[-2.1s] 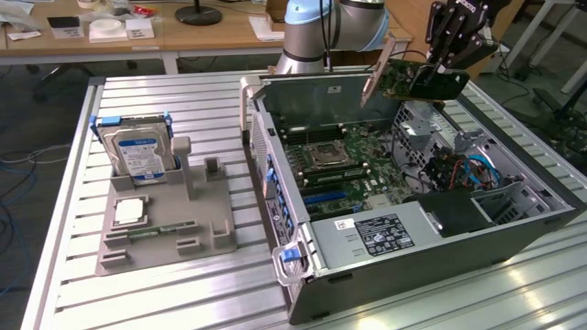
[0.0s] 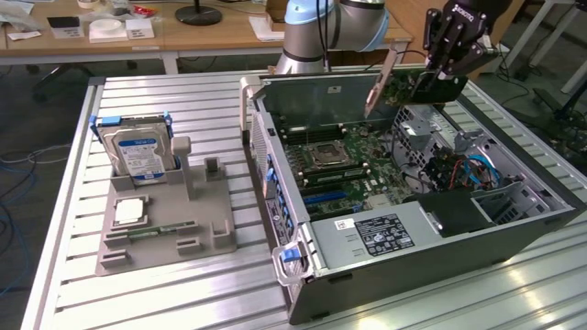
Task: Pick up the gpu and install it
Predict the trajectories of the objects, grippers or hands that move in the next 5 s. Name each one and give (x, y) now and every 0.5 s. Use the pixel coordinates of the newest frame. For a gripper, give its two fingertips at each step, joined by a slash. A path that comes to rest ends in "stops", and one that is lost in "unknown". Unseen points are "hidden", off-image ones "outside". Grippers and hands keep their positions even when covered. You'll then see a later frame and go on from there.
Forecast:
graphics card with metal bracket: (416, 84) (416, 86) (415, 88) (415, 89) (414, 91) (412, 92) (408, 93) (404, 94) (400, 94) (395, 96) (393, 96)
gripper: (426, 82)/(432, 88) (426, 84)/(432, 90) (425, 85)/(431, 91) (424, 86)/(430, 92) (423, 88)/(429, 94) (423, 88)/(429, 94) (420, 88)/(426, 95) (414, 89)/(419, 96) (409, 90)/(415, 96) (403, 91)/(409, 97) (401, 91)/(406, 98)

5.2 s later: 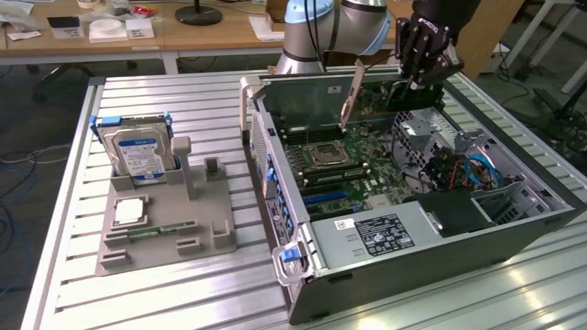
graphics card with metal bracket: (393, 96) (393, 97) (393, 97) (393, 98) (393, 99) (393, 100) (393, 100) (392, 102) (391, 104) stops
gripper: (401, 91)/(406, 98) (401, 91)/(406, 98) (400, 93)/(406, 99) (400, 94)/(405, 100) (400, 94)/(405, 101) (400, 95)/(405, 101) (400, 95)/(405, 101) (400, 95)/(405, 102) (399, 99)/(404, 105) (397, 102)/(402, 109) (397, 104)/(402, 110)

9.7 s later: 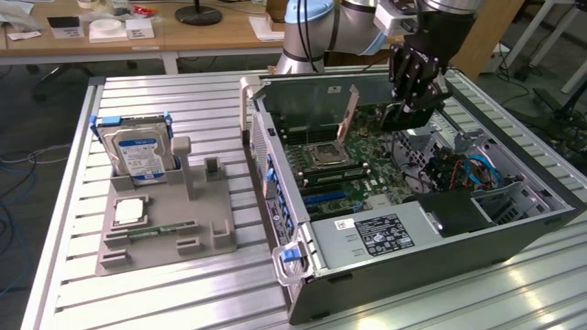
graphics card with metal bracket: (386, 117) (386, 119) (385, 119) (385, 121) (385, 121) (384, 122) (384, 123) (384, 123) (384, 123) (383, 126) (381, 129)
gripper: (395, 112)/(399, 119) (394, 114)/(399, 121) (394, 114)/(399, 121) (394, 115)/(398, 121) (393, 116)/(398, 123) (393, 117)/(397, 124) (392, 117)/(397, 124) (392, 117)/(397, 123) (392, 117)/(397, 123) (390, 121)/(395, 127) (389, 124)/(394, 131)

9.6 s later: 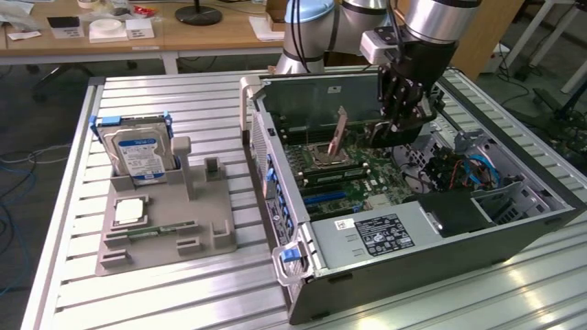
graphics card with metal bracket: (375, 135) (374, 137) (373, 138) (373, 140) (372, 142) (371, 143) (371, 143) (369, 144) (367, 144) stops
gripper: (384, 130)/(388, 137) (383, 131)/(388, 138) (383, 132)/(388, 139) (382, 135)/(387, 142) (381, 138)/(385, 145) (381, 138)/(385, 145) (381, 138)/(385, 145) (379, 139)/(384, 145) (377, 139)/(382, 146) stops

